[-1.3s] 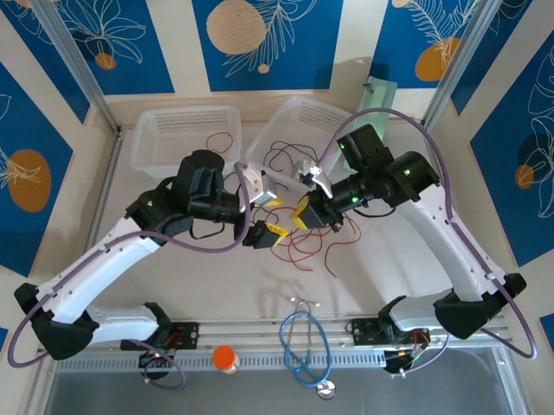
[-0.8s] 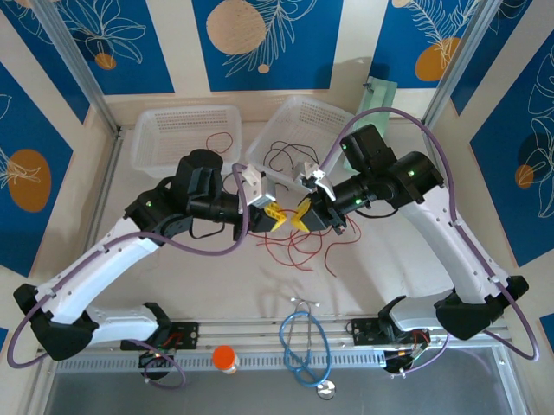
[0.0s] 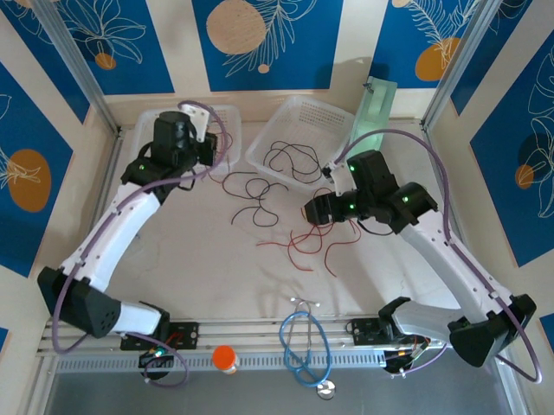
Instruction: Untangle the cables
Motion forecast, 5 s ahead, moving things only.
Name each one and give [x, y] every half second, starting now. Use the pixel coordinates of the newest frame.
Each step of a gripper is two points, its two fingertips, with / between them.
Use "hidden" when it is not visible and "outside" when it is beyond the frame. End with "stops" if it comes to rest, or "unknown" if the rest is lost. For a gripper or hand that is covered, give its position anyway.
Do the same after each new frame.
red cable: [203, 161] [199, 158] [195, 155] stops
red cable: [335, 233] [335, 233] [335, 233] [334, 233] [330, 231] [329, 230] [328, 230] [334, 221] [341, 209] [348, 198] [354, 188]
red cable: [297, 239] [297, 239] [297, 239] [297, 239] [297, 239] [297, 239] [297, 239] [299, 236] [302, 232] [305, 228] [305, 228]
red cable: [314, 227] [314, 227] [314, 227] [314, 227] [314, 227] [315, 227] [316, 227] [320, 224] [325, 219] [330, 214] [325, 220]
robot's left gripper: [211, 136]/[211, 136] [186, 106]/[186, 106] [191, 137]/[205, 137] [175, 105]/[207, 104] [175, 130]/[206, 127] [202, 168]/[231, 172] [214, 174]/[243, 180] [215, 177]/[243, 184] [225, 184]/[252, 193] [269, 199]/[288, 219] [312, 221]/[323, 249]
robot's right gripper: [308, 211]/[327, 205] [314, 230]/[334, 231] [326, 232]/[350, 238] [350, 229]/[371, 239] [353, 226]/[353, 226] [341, 214]/[356, 222] [329, 197]/[339, 215] [335, 203]/[340, 215] [336, 200]/[336, 200] [349, 174]/[350, 174] [351, 169]/[351, 169]

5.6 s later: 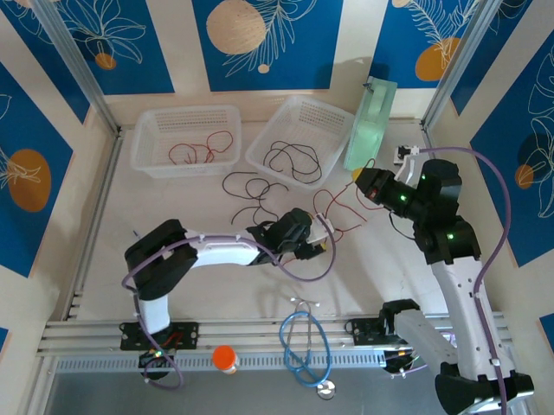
red cable: [357, 191] [372, 177] [415, 165] [376, 188] [340, 206] [319, 209] [313, 208] [306, 203] [267, 182] [228, 160] [196, 144]
robot's left gripper: [311, 222]/[321, 242] [305, 232]/[305, 232] [294, 232]/[297, 237] [286, 196]/[303, 224] [283, 186]/[303, 217] [301, 190]/[317, 222] [307, 193]/[315, 207] [310, 195]/[310, 195] [254, 136]/[254, 136] [192, 98]/[192, 98] [185, 109]/[185, 109]
robot's right gripper: [356, 173]/[356, 173] [379, 157]/[380, 157] [415, 128]/[415, 128] [380, 150]/[380, 150] [327, 189]/[327, 189] [310, 192]/[310, 192] [309, 193]/[309, 193] [307, 190]/[316, 192] [327, 192]/[343, 197] [318, 225]/[335, 232] [265, 227]/[284, 224]

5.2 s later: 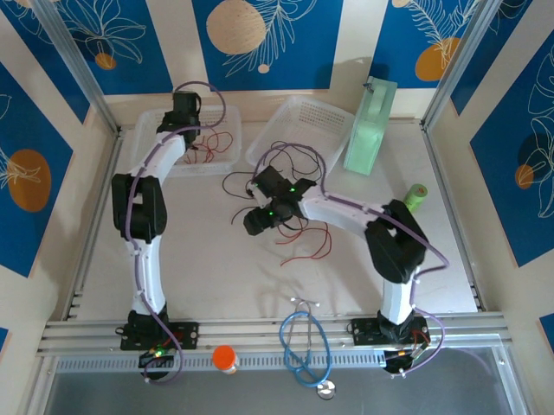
black cable: [255, 207] [255, 207] [259, 207] [258, 184] [270, 169] [272, 167] [270, 168] [273, 170] [278, 169] [281, 174] [284, 180]
black cable: [250, 187] [250, 187] [251, 188] [260, 215] [281, 220] [281, 220] [280, 221] [283, 224] [287, 226] [290, 229] [292, 233]
robot's left gripper: [176, 120]/[183, 120] [151, 104]/[184, 100] [149, 121]/[183, 116] [181, 157]/[212, 154] [230, 192]/[257, 204] [267, 219]/[290, 239] [269, 208]/[297, 225] [269, 204]/[294, 222] [267, 214]/[286, 232] [270, 222]/[289, 243] [258, 210]/[271, 227]
robot's right gripper: [253, 227]/[270, 218] [251, 222]/[261, 213] [255, 219]/[256, 218] [254, 176]/[255, 176] [268, 153]/[269, 153] [269, 151]/[270, 151] [265, 151]/[266, 151] [272, 154]/[272, 154] [276, 153]/[277, 153] [283, 152]/[283, 152] [285, 170]/[285, 169]

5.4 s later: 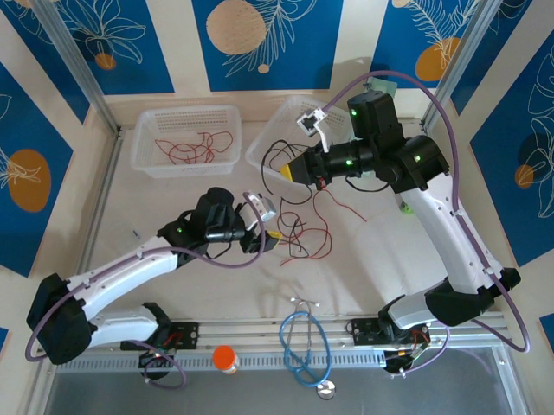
black cable: [286, 185] [284, 183] [283, 183] [287, 181] [299, 168] [295, 150] [292, 142] [293, 158] stops
black cable: [293, 236] [289, 235] [288, 235] [288, 233] [285, 234] [281, 238] [276, 238] [267, 226] [262, 213] [262, 206] [262, 203]
robot's left gripper: [271, 216]/[280, 235] [276, 228]/[286, 247] [275, 222]/[284, 236] [281, 228]/[281, 228] [270, 242]/[270, 242] [268, 242]/[268, 242] [266, 236]/[266, 236] [257, 224]/[257, 224] [254, 207]/[254, 207] [251, 204]/[251, 204] [249, 202]/[249, 202]
robot's right gripper: [282, 171]/[283, 170] [280, 167]/[280, 167] [279, 168]/[279, 168] [282, 169]/[282, 168] [304, 146]/[305, 146] [300, 121]/[300, 121] [281, 122]/[281, 122] [282, 143]/[297, 145] [281, 192]/[291, 199] [263, 200]/[269, 205] [260, 205]/[261, 206]

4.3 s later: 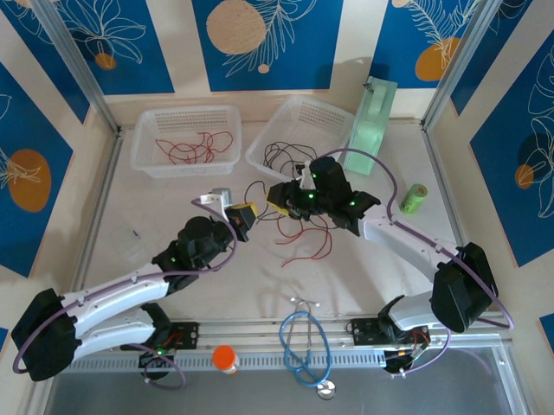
black cable: [262, 207] [262, 204] [262, 202] [264, 195] [277, 172] [289, 149] [295, 142] [293, 155] [293, 158] stops
robot's left gripper: [253, 204]/[253, 204] [250, 202]/[250, 202] [247, 203]/[247, 203] [250, 210]/[250, 210] [240, 205]/[240, 205] [255, 153]/[255, 153] [290, 100]/[290, 100] [300, 126]/[300, 126] [291, 151]/[312, 159] [284, 122]/[312, 136] [249, 180]/[278, 193]
robot's right gripper: [267, 198]/[275, 204] [260, 203]/[265, 207] [272, 203]/[272, 203] [297, 176]/[297, 176] [298, 172]/[299, 172] [325, 161]/[344, 142] [358, 194]/[391, 186] [347, 228]/[372, 230] [344, 234]/[368, 242] [340, 238]/[360, 246] [328, 251]/[342, 255]

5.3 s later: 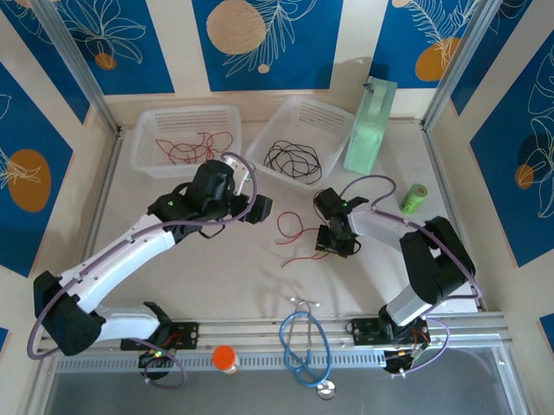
red cable: [295, 228] [294, 228] [293, 227] [294, 225] [287, 220] [289, 214] [291, 208] [291, 207] [270, 172] [249, 138] [224, 104]
robot's left gripper: [237, 189]/[267, 201] [235, 193]/[265, 205] [249, 209]/[272, 223] [276, 202]/[295, 229] [297, 195]/[299, 198] [296, 190]/[296, 190] [296, 181]/[296, 182] [296, 179]/[296, 180] [276, 143]/[276, 143] [259, 123]/[259, 123] [210, 80]/[210, 80]
robot's right gripper: [324, 250]/[337, 253] [333, 254]/[334, 254] [323, 209]/[324, 209] [319, 209]/[319, 209] [319, 213]/[319, 213] [320, 212]/[337, 211] [307, 221]/[322, 223] [293, 230]/[297, 231] [298, 242]/[299, 242] [292, 240]/[305, 242] [314, 252]/[328, 255]

